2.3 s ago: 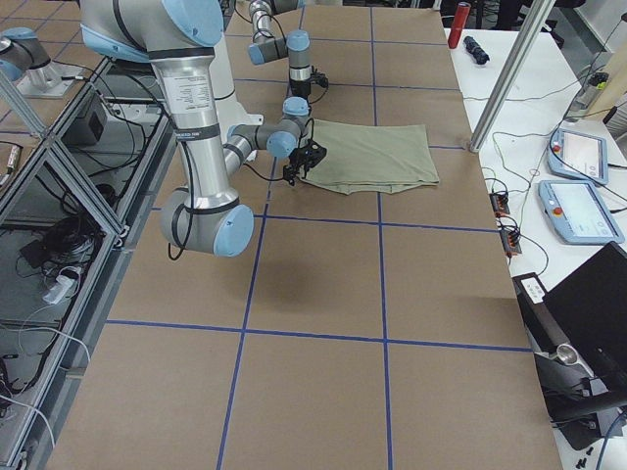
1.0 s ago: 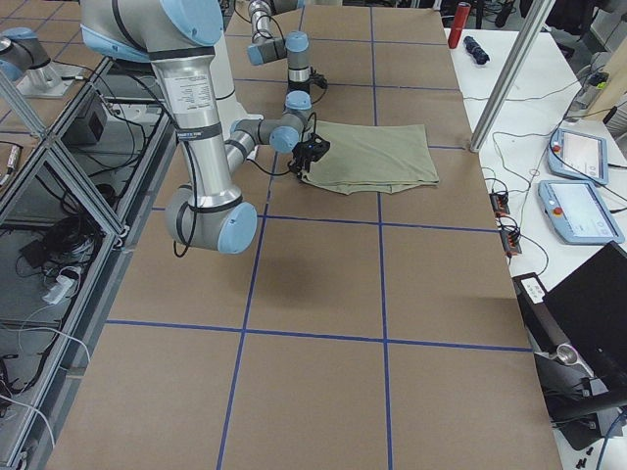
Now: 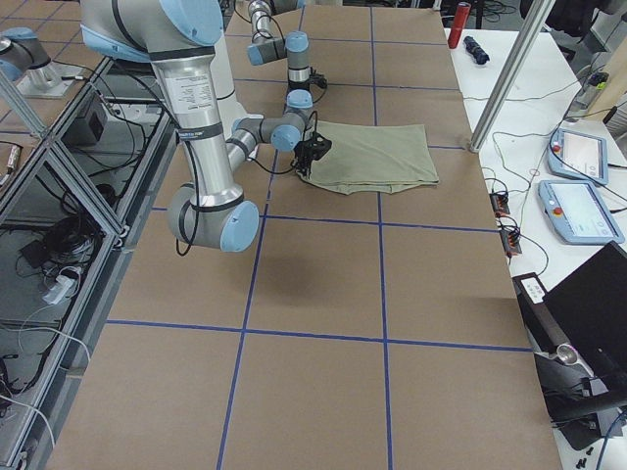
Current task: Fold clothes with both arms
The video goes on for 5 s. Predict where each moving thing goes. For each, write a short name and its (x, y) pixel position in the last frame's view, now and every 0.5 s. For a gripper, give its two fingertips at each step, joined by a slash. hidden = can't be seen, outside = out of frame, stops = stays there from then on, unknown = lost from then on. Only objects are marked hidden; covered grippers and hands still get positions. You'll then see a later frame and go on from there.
olive green shirt: (368, 157) (365, 155) (360, 153) (355, 151) (352, 150) (357, 149) (363, 148) (367, 148) stops
robot's left gripper: (302, 126)/(302, 127) (301, 125)/(302, 125) (286, 119)/(287, 119) (280, 111)/(281, 111) (307, 104)/(308, 104) (334, 99)/(334, 100) (355, 101)/(355, 102) (370, 106)/(370, 107) (387, 108)/(389, 108) (391, 100)/(402, 107) (389, 88)/(398, 94)
robot's right gripper: (307, 171)/(303, 175) (306, 168)/(306, 169) (295, 157)/(295, 158) (288, 148)/(288, 148) (320, 141)/(320, 141) (358, 140)/(358, 140) (378, 145)/(377, 145) (384, 150)/(384, 151) (391, 158)/(388, 161) (404, 151)/(392, 165) (394, 129)/(382, 146)

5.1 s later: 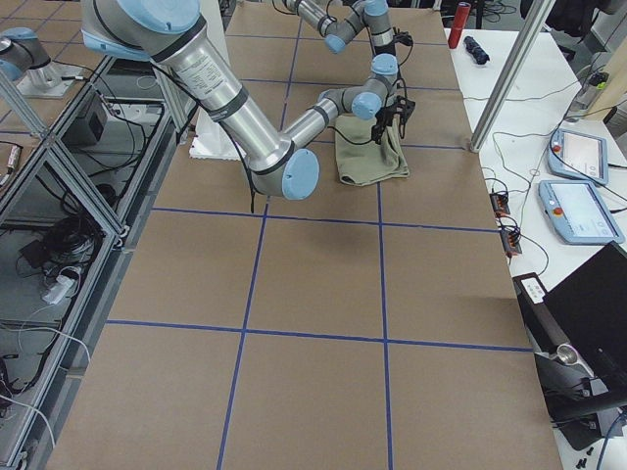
robot's left gripper: (388, 84)/(397, 91) (384, 75)/(392, 81) (383, 75)/(391, 81) (381, 68)/(387, 74) (383, 40)/(384, 49) (387, 5)/(383, 16) outside outside/(360, 0) outside/(353, 1) outside/(347, 3) outside/(346, 3)
robot's right gripper: (390, 128)/(379, 144) (367, 131)/(364, 147) (371, 132)/(371, 147) (386, 140)/(388, 156) (397, 171)/(402, 189) (393, 215)/(402, 237) (374, 254)/(384, 282) (360, 261)/(369, 290) (346, 280)/(352, 311) (334, 297)/(333, 332) (333, 303)/(329, 339)

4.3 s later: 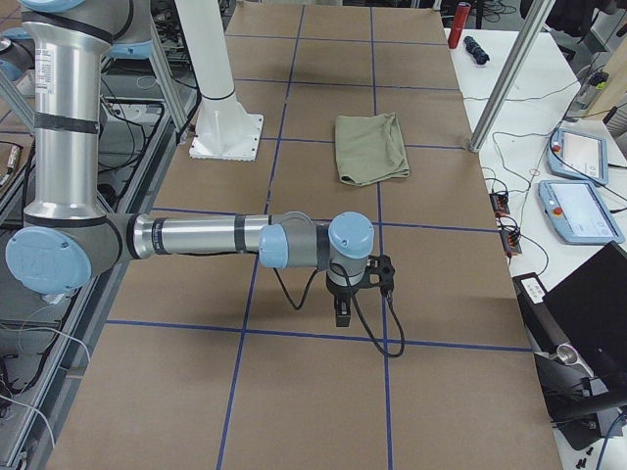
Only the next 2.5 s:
robot's right gripper: (339, 286)/(341, 320) (334, 301)/(331, 337) stops

